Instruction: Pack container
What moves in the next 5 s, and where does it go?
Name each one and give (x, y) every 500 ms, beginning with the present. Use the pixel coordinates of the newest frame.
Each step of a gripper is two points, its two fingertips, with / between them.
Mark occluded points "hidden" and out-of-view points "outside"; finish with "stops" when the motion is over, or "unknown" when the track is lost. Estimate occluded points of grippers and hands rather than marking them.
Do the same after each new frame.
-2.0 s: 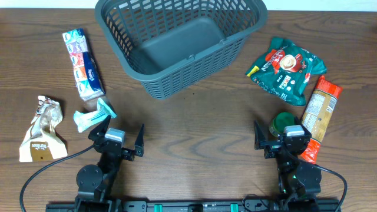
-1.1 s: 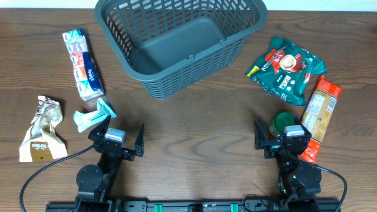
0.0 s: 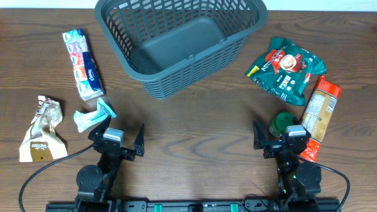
grey plastic basket: (181, 42) (181, 42) (181, 42) (181, 42) (181, 42) (181, 42) (181, 42) (181, 42) (187, 40) (195, 38) (199, 38)
robot's left gripper: (112, 117)/(142, 124) (92, 97)/(126, 96) (89, 75)/(126, 70) (106, 75)/(115, 74) (132, 82)/(133, 82) (165, 82)/(165, 82) (168, 83)/(169, 83) (172, 85)/(172, 85) (170, 84)/(171, 84) (156, 74)/(156, 74) (154, 70)/(154, 70)
robot's right gripper: (257, 122)/(288, 118) (262, 100)/(295, 97) (255, 47)/(279, 44) (266, 30)/(266, 30) (261, 6)/(261, 6) (246, 11)/(246, 11) (242, 15)/(242, 15) (241, 17)/(241, 17) (241, 26)/(241, 26) (241, 36)/(241, 36) (241, 43)/(241, 43)

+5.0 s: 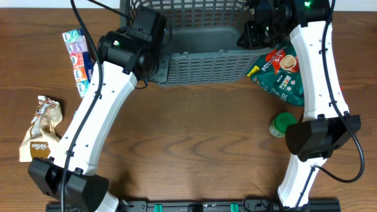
grey plastic basket: (199, 38) (201, 38) (201, 38) (201, 38) (201, 38) (201, 38) (201, 38) (200, 38) (193, 39) (185, 39) (181, 39)
robot's left gripper: (154, 70)/(154, 70) (150, 68)/(150, 68) (148, 68)/(149, 68) (127, 62)/(147, 65) (103, 61)/(130, 64) (80, 65)/(110, 66) (66, 67)/(97, 65) stops
robot's right gripper: (241, 43)/(241, 43) (239, 48)/(239, 48) (238, 41)/(240, 41) (233, 25)/(249, 21) outside (324, 3)/(324, 3) (295, 13)/(295, 13) (276, 11)/(276, 11) (267, 11)/(267, 11) (261, 11)/(261, 11) (257, 12)/(266, 12)

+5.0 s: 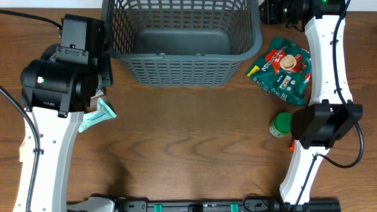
green Nescafe coffee bag: (286, 71) (286, 71) (286, 71) (286, 71) (283, 70) (273, 65) (271, 63) (284, 59) (252, 37) (207, 10) (200, 29)
robot's right gripper: (257, 12)/(266, 12) (283, 20)/(313, 27) (351, 46)/outside (317, 51)/(345, 67) (286, 69)/(307, 81) (267, 68)/(286, 76) (271, 69)/(273, 70) (287, 67)/(289, 68) (321, 5)/(325, 6) outside (201, 33)/(203, 30)

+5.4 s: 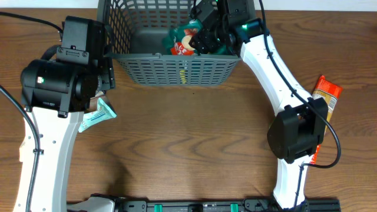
small jar with green lid: hidden hidden (283, 124) (283, 124) (283, 124) (282, 123) (280, 122) (278, 120) (304, 56) (265, 19) (225, 23)
robot's right gripper: (192, 41)/(209, 25) (190, 35)/(210, 15) (300, 13)/(341, 19) (322, 63)/(355, 83) (272, 98)/(300, 111) (264, 115)/(290, 128) (265, 119)/(286, 130) (270, 119)/(284, 126) (298, 42)/(315, 49) (254, 13)/(273, 7) (211, 29)/(225, 18)

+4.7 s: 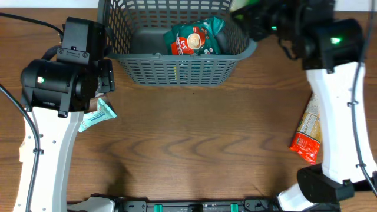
small jar with green lid: (244, 7) (213, 34) hidden (204, 66) stops
robot's right gripper: (231, 14)/(249, 4) (208, 39)/(220, 29) (207, 51)/(218, 41) (202, 53)/(223, 35) (226, 0)/outside (352, 12)/outside (364, 76)/outside (333, 97)/(359, 117) (317, 104)/(341, 122) (308, 111)/(331, 128) (309, 115)/(324, 126)

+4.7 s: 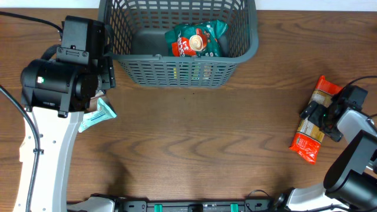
orange spaghetti packet: (316, 120) (317, 117) (310, 106) (292, 38) (244, 15) (193, 10) (166, 37) (173, 54) stops
robot's right gripper: (305, 114)/(328, 130) (314, 117)/(318, 120) (309, 103)/(309, 104) (291, 25)/(291, 25) outside (184, 11)/(184, 10) (174, 37)/(174, 35) (171, 46)/(174, 32) (171, 40)/(173, 36) (173, 21)/(173, 20) (181, 35)/(181, 35)

